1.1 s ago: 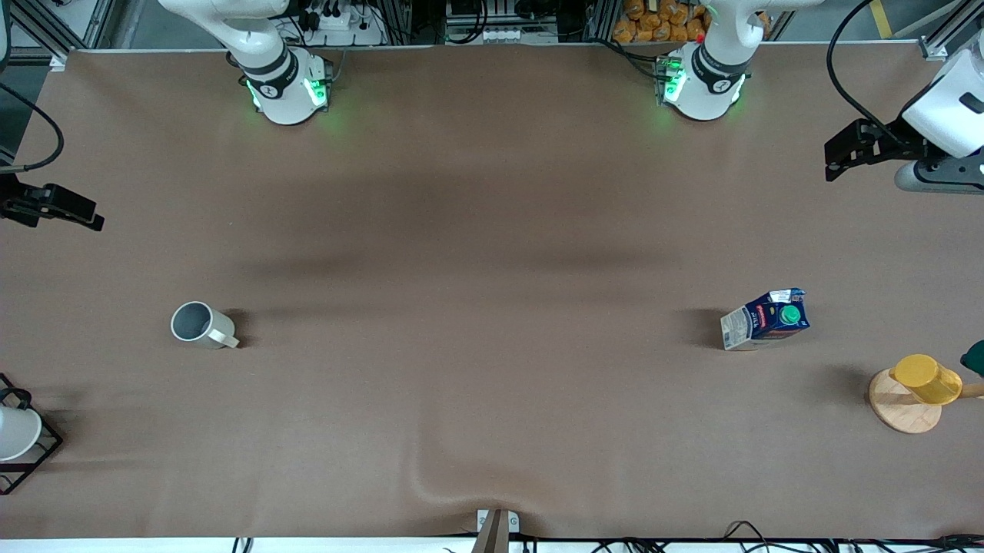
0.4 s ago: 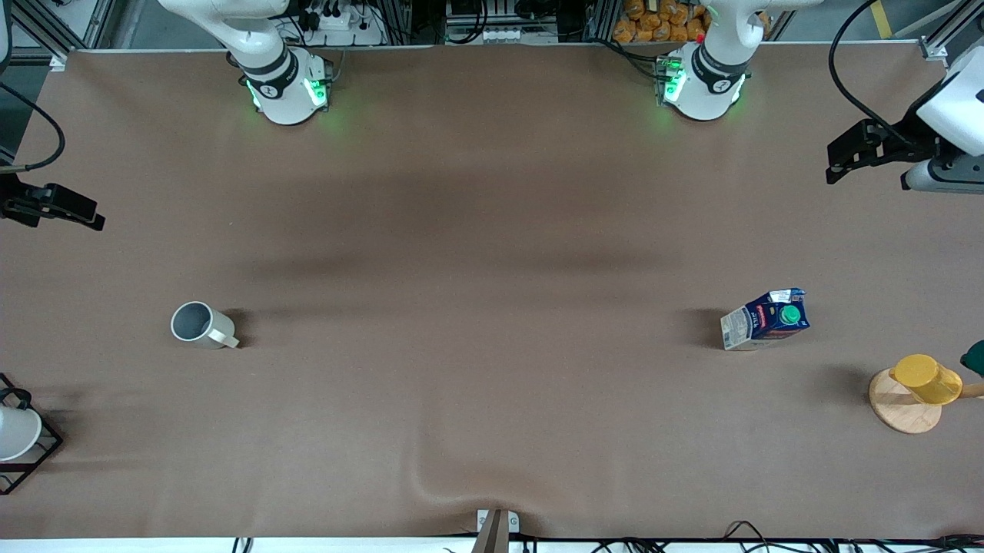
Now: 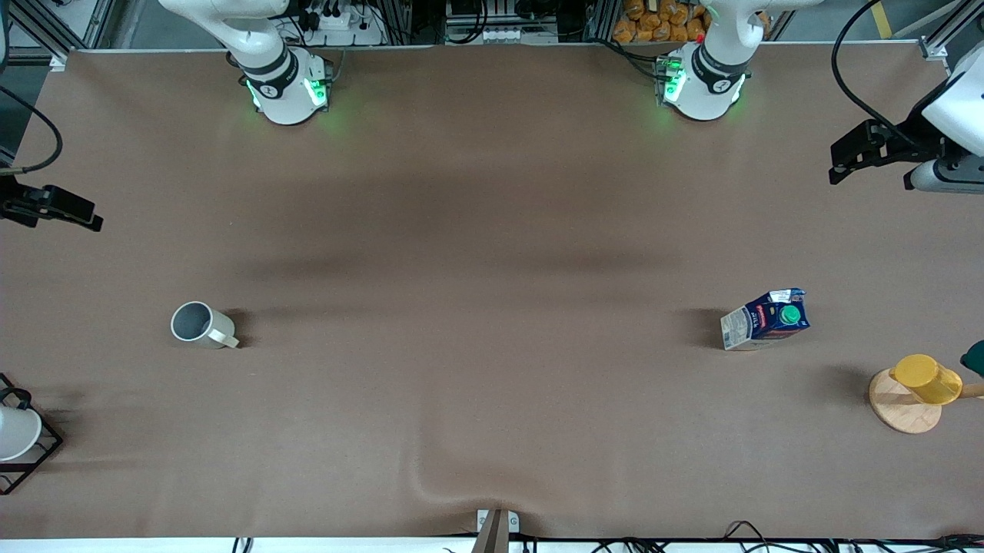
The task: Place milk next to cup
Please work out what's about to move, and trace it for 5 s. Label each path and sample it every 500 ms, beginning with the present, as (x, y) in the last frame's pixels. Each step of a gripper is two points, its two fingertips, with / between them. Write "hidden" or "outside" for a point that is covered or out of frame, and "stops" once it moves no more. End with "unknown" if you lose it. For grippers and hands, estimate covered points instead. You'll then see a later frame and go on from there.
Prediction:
grey mug: (201, 324) (201, 324) (201, 324) (201, 324) (202, 325) (215, 335) (269, 340) (354, 331) (425, 308) (474, 283) (484, 278)
blue and white milk carton: (764, 320) (764, 320) (764, 320) (764, 320) (764, 320) (764, 320) (765, 320) (765, 320) (767, 307) (760, 278) (719, 256)
robot's left gripper: (833, 180)/(902, 184) (834, 180)/(903, 184) (837, 193)/(904, 195) (814, 237)/(871, 236) (779, 280)/(830, 278) (766, 310)/(815, 308) (756, 317)/(801, 315) (760, 315)/(791, 314) (774, 302)/(798, 301) (763, 276)/(788, 273) (726, 253)/(752, 250)
robot's right gripper: (39, 222)/(99, 225) (107, 283)/(158, 285) (141, 312)/(184, 305) (153, 331)/(193, 317) (178, 330)/(193, 325) (181, 339)/(184, 338) (255, 365)/(258, 363) (337, 354)/(339, 352) (420, 315)/(422, 313) (465, 290)/(467, 288) (448, 289)/(468, 277)

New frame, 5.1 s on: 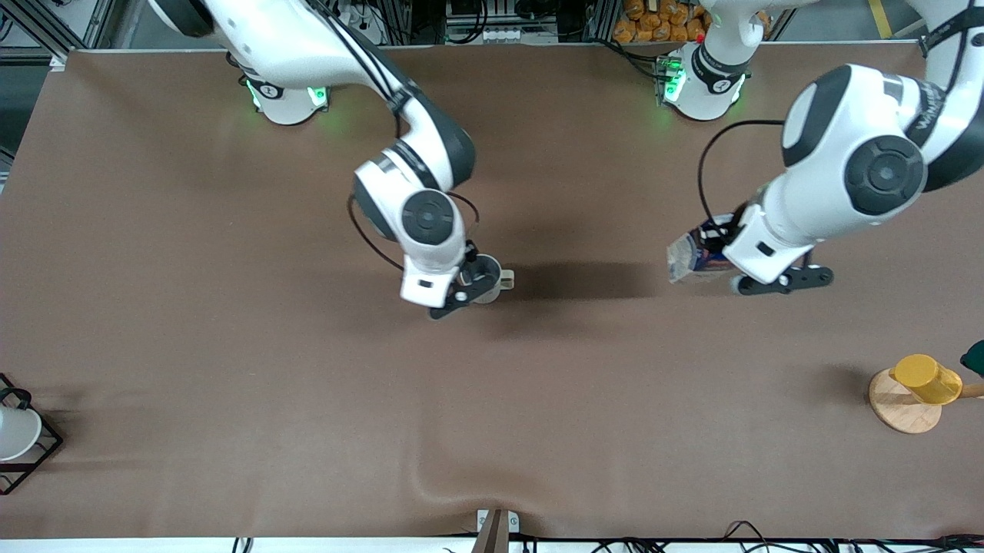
blue and white milk carton: (706, 250) (615, 219) (533, 204) (503, 219) (487, 228) stops
robot's left gripper: (706, 245)/(732, 242) (613, 202)/(639, 198) (520, 179)/(549, 181) (472, 206)/(496, 205) (473, 220)/(497, 218) (467, 224)/(491, 223) (458, 227)/(500, 224) (474, 228)/(522, 222) (597, 230)/(654, 217) (744, 203)/(809, 189) (811, 154)/(881, 151)
robot's right gripper: (429, 285)/(458, 268) (274, 323)/(322, 306) (171, 295)/(226, 283) (88, 246)/(148, 238) (42, 226)/(102, 220) (36, 208)/(95, 206) (27, 210)/(89, 207) (25, 212)/(88, 207) (17, 211)/(81, 207) stops

